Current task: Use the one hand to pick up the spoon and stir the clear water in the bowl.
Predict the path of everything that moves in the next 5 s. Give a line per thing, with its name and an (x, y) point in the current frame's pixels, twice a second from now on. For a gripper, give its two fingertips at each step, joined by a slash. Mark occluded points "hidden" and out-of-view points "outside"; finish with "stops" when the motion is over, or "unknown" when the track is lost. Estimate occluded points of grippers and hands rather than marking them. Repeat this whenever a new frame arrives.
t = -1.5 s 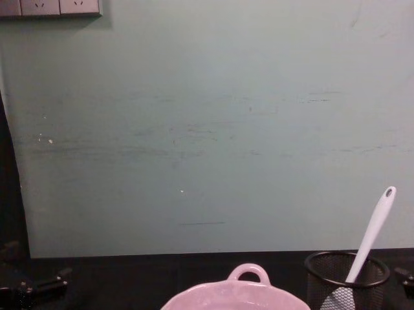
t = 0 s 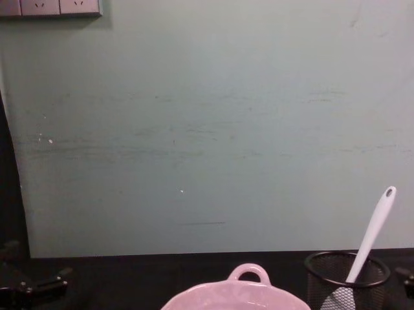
white silicone spatula: (356, 266) (356, 266) (356, 266) (356, 266) (356, 266) (356, 266) (355, 245) (353, 197) (348, 161) (349, 152) (354, 158)
robot's right gripper: (401, 273)/outside (413, 234)/outside (375, 204)/outside (360, 192)/(394, 215) (358, 197)/(380, 214) (367, 199)/(374, 205) (367, 180)/(372, 182) (336, 118)/(342, 118) (327, 79)/(332, 79) (328, 76)/(333, 76) (332, 80)/(337, 80)

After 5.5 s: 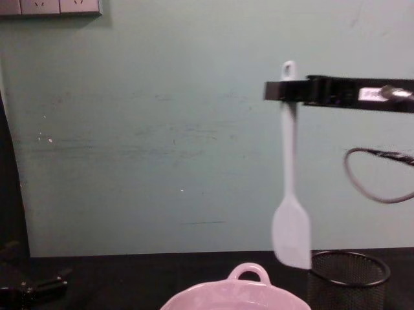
white silicone spatula: (290, 172) (260, 200) (231, 229) (202, 258) (243, 254) (244, 264) (215, 266) (197, 257) (235, 250) (242, 264) (217, 269)
robot's right gripper: (268, 91)/(274, 92) (214, 144)/(219, 143) (191, 190)/(196, 188) (180, 184)/(186, 182) (223, 174)/(228, 173) (234, 186)/(239, 184) (180, 193)/(186, 191) (176, 181)/(182, 180) (220, 176)/(225, 176) (231, 190)/(237, 189) (190, 194)/(196, 193)

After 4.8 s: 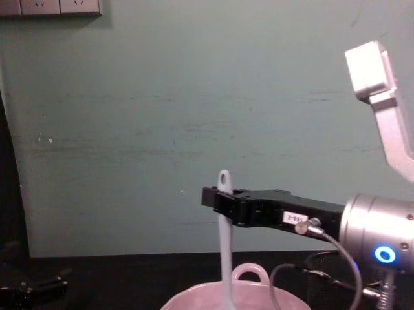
white silicone spatula: (226, 274) (203, 260) (228, 261) (252, 262) (248, 254) (244, 247) (243, 250) (228, 263) (207, 261) (225, 249) (252, 250)
robot's right gripper: (207, 195)/(212, 194) (186, 184)/(191, 183) (223, 175)/(228, 174) (234, 185)/(239, 184) (194, 186)/(199, 185) (200, 177)/(205, 177) (238, 173)/(243, 173) (209, 185)/(215, 185) (181, 185)/(186, 184) (218, 177)/(223, 176) (242, 176)/(247, 176)

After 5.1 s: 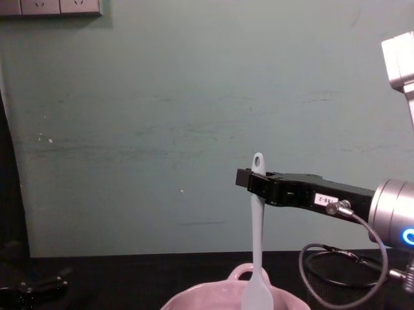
white silicone spatula: (257, 251) (245, 250) (232, 250) (224, 252) (241, 259) (242, 263) (220, 261) (220, 260) (253, 260) (231, 261) (238, 196)
robot's right gripper: (241, 176)/(246, 176) (204, 191)/(210, 190) (178, 182)/(184, 181) (216, 177)/(221, 176) (246, 180)/(251, 180) (213, 194)/(218, 193) (174, 192)/(179, 191) (210, 181)/(215, 181) (238, 184)/(244, 183) (212, 181)/(217, 181) (218, 117)/(223, 117)

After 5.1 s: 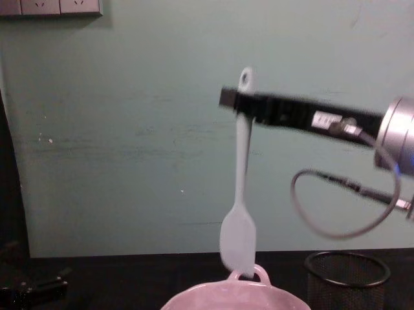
white silicone spatula: (241, 180) (318, 124) (357, 174) (353, 226) (352, 250) (356, 262) (362, 268) (365, 270) stops
robot's right gripper: (227, 93)/(233, 93) (308, 41)/(314, 41) (352, 89)/(357, 89) (342, 150)/(347, 150) (354, 182)/(359, 184) (361, 194)/(366, 196) (364, 198)/(380, 207) (382, 207)/(413, 226) (407, 237)/outside outside (388, 265)/outside

